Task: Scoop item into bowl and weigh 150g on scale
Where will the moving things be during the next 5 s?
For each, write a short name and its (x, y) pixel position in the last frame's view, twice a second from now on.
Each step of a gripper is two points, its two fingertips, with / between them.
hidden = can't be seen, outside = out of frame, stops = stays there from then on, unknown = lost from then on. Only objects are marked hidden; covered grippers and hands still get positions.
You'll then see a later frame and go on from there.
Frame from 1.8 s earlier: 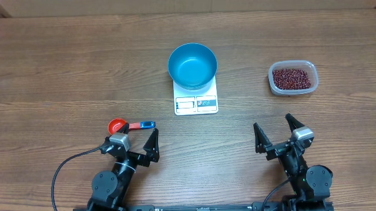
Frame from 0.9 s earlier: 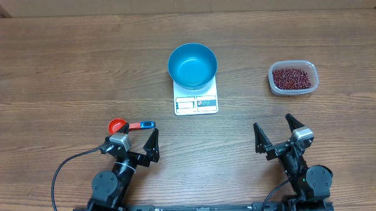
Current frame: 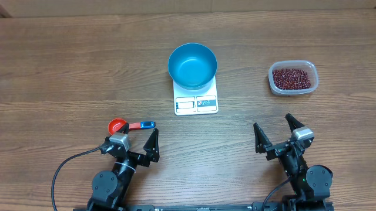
robot's left gripper: (129, 124)/(156, 130) (129, 124)/(156, 130) (128, 124)/(156, 129) (129, 124)/(156, 129) (118, 129)/(147, 128) (130, 108)/(159, 102) (135, 120)/(159, 106) (130, 140)/(148, 117) (128, 136)/(141, 112) (130, 137)/(140, 113) (135, 137)/(141, 119)

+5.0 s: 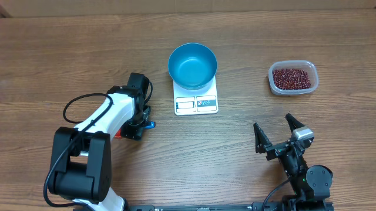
red scoop with blue handle tip: (133, 128) (133, 128) (132, 127) (136, 115) (150, 101) (169, 95) (173, 88) (184, 81) (191, 81) (188, 86) (192, 87)
robot's left gripper: (135, 137)/(141, 119) (137, 132)/(140, 123) (138, 130)/(139, 126) (140, 125)/(141, 122) (161, 91)/(164, 89) (185, 94)/(188, 92) (179, 92)/(181, 90) (198, 75)/(202, 73) (197, 82)/(200, 79) (195, 88)/(198, 86) (198, 82)/(200, 79)
robot's right gripper: (257, 124)/(286, 115) (257, 124)/(286, 115) (257, 124)/(286, 115) (257, 124)/(286, 115) (257, 124)/(286, 115) (256, 124)/(285, 115) (260, 121)/(273, 120) (257, 123)/(267, 123) (249, 130)/(261, 125) (248, 131)/(260, 125) (245, 134)/(257, 126)

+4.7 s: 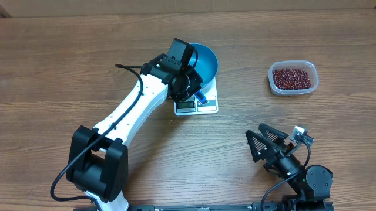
red scoop with blue handle tip: (187, 88) (196, 87) (204, 86) (209, 85) (210, 85) (210, 85) (210, 85) (210, 85) (216, 85) (240, 81) (263, 80)
robot's left gripper: (195, 90)/(198, 88) (200, 74)/(203, 71) (211, 85)/(214, 83) (217, 89)/(220, 86) (218, 89)/(220, 86) (218, 89)/(221, 86) (218, 89)/(221, 86) (218, 90)/(221, 86) (206, 92)/(231, 74) (185, 70)/(220, 69) (174, 70)/(210, 70)
robot's right gripper: (248, 131)/(260, 125) (244, 131)/(258, 125) (238, 104)/(254, 100) (231, 96)/(243, 96) (219, 97)/(227, 95) (218, 92)/(224, 91) (219, 90)/(223, 90) (221, 91)/(221, 91) (225, 94)/(225, 94) (250, 92)/(250, 92) (271, 92)/(271, 92)

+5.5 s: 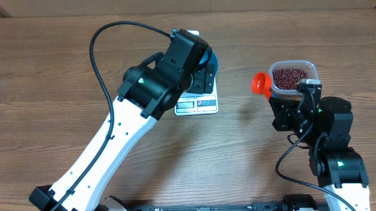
red scoop with blue handle tip: (266, 88) (268, 87) (271, 86) (274, 84) (283, 73) (288, 66) stops
robot's left gripper: (176, 70)/(207, 73) (193, 83)/(193, 83) (193, 98)/(193, 98) (195, 99)/(195, 99) (199, 104)/(199, 104) (200, 101)/(200, 101) (199, 105)/(199, 105) (201, 102)/(201, 102) (200, 102)/(200, 102) stops
robot's right gripper: (273, 99)/(273, 99) (279, 99)/(279, 99) (279, 96)/(279, 96) (280, 93)/(280, 93) (288, 83)/(288, 83) (293, 77)/(293, 77) stops

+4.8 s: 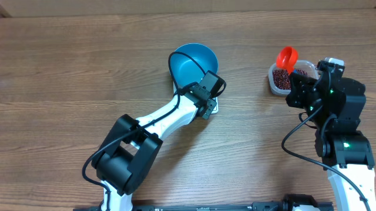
robot's left gripper: (200, 102)/(200, 102) (207, 89)/(208, 89) (209, 87)/(209, 87) (204, 102)/(204, 102) (202, 101)/(202, 101) (200, 102)/(200, 102) (200, 102)/(201, 102) (200, 103)/(200, 103) (201, 102)/(201, 102) (202, 88)/(203, 88) (163, 84)/(179, 92)

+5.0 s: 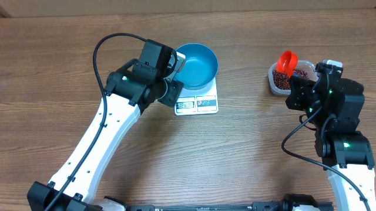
red scoop with blue handle tip: (290, 67) (290, 68) (290, 69) (290, 70) hidden hidden hidden hidden (300, 74) (299, 77) (299, 80)
robot's left gripper: (163, 84)/(179, 92) (161, 78)/(188, 94) (159, 70)/(186, 86) stops
robot's right gripper: (293, 79)/(293, 79) (292, 83)/(292, 83) (294, 81)/(294, 81) (295, 79)/(295, 79) (305, 74)/(305, 74) (302, 76)/(302, 76) (300, 80)/(300, 80) (289, 80)/(289, 80) (292, 81)/(292, 81) stops

